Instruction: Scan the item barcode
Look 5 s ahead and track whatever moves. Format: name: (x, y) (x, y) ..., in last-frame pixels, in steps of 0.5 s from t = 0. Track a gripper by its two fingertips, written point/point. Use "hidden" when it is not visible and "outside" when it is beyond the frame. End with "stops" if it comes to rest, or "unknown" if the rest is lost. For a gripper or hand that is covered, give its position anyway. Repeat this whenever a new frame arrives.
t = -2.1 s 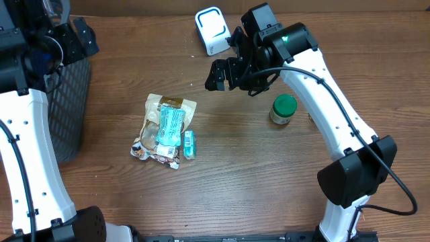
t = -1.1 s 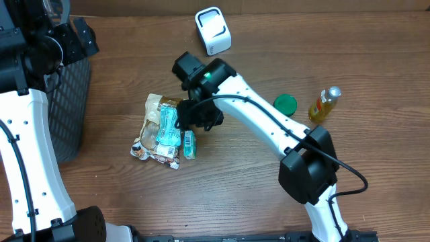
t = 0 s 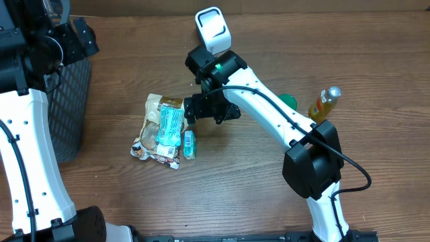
small teal tissue pack: (189, 145) (189, 145) (189, 145) (201, 144) (227, 131) (239, 123) (234, 123) stops
robot's right gripper: (191, 123)/(222, 120) (195, 131)/(219, 128) (187, 136)/(205, 135) (195, 148)/(196, 148) (233, 125)/(233, 125) (237, 122)/(239, 121) (223, 122)/(249, 122) (221, 112)/(252, 110) (237, 109)/(257, 109) (234, 116)/(248, 116) (234, 123)/(234, 123)

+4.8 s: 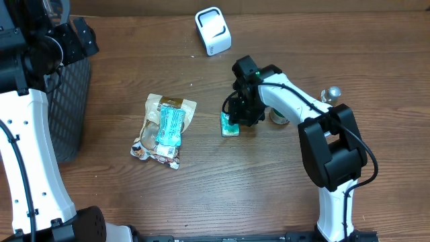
small teal tissue pack: (230, 123) (231, 126) (226, 100) (228, 66) (225, 31) hidden hidden (212, 7) (230, 43) (248, 79) (253, 99)
robot's right gripper: (232, 123)/(239, 123) (236, 126)/(236, 126) (231, 98)/(231, 98) (237, 62)/(237, 62) (234, 29)/(234, 29) outside (221, 10)/(221, 10) (219, 13)/(219, 13) (225, 20)/(225, 20) (258, 77)/(258, 77) (257, 105)/(257, 105)

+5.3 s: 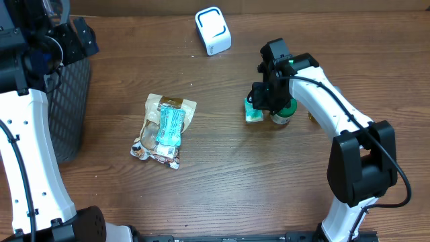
small teal tissue pack: (253, 110) (264, 118) (268, 122) (268, 122) (268, 122) hidden (268, 122) stops
flat teal packet: (171, 126) (171, 126) (171, 126) (171, 126) (171, 126) (171, 126) (170, 127) (169, 127) (168, 128) (165, 128) (163, 129)
jar with green lid: (283, 110) (289, 111) (293, 111) stops
robot's right gripper: (259, 107)/(259, 107) (270, 117)/(273, 117) (252, 110)/(274, 113) (201, 93)/(227, 95) (178, 106)/(204, 105) (173, 121)/(189, 121) (179, 126)/(180, 126) (175, 127)/(182, 127) (176, 125)/(178, 125) (173, 124)/(182, 124) (167, 129)/(178, 129)

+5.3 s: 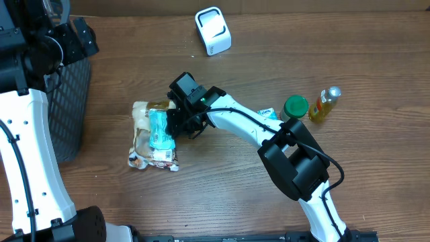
flat teal packet: (161, 130) (183, 116) (215, 117) (221, 119) (221, 119) (220, 120) stops
robot's right gripper: (170, 132)/(170, 132) (188, 116)/(188, 116) (223, 114)/(232, 115) (228, 117)/(233, 116) (233, 117)/(235, 116) (226, 125)/(226, 125) (218, 134)/(224, 131) (214, 119)/(226, 114) (225, 131)/(235, 127) (217, 114)/(232, 110) (241, 105)/(259, 103)

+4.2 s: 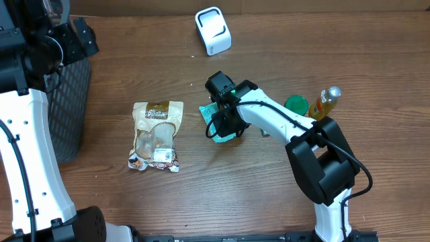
robot's right gripper: (221, 132)/(233, 128) (230, 102)/(247, 100) (240, 114)/(257, 114) (224, 135)/(240, 135) (222, 118)/(240, 117) (223, 104)/(240, 102) (218, 132)/(236, 132) (204, 149)/(221, 147) (222, 117)/(242, 117) (226, 115)/(246, 115) (221, 108)/(243, 106)

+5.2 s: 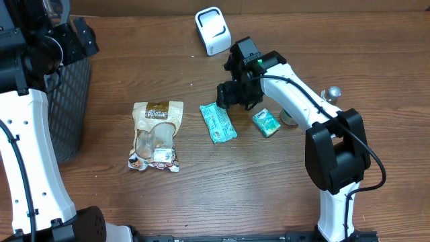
robot's right gripper: (219, 103)/(240, 100) (214, 102)/(234, 93) (214, 111)/(233, 103) (225, 119)/(243, 115) (224, 106)/(243, 103) (227, 126)/(246, 125) (205, 143)/(224, 144) (214, 111)/(234, 110) (222, 115)/(238, 113) (220, 115)/(235, 114) (220, 114)/(239, 115)

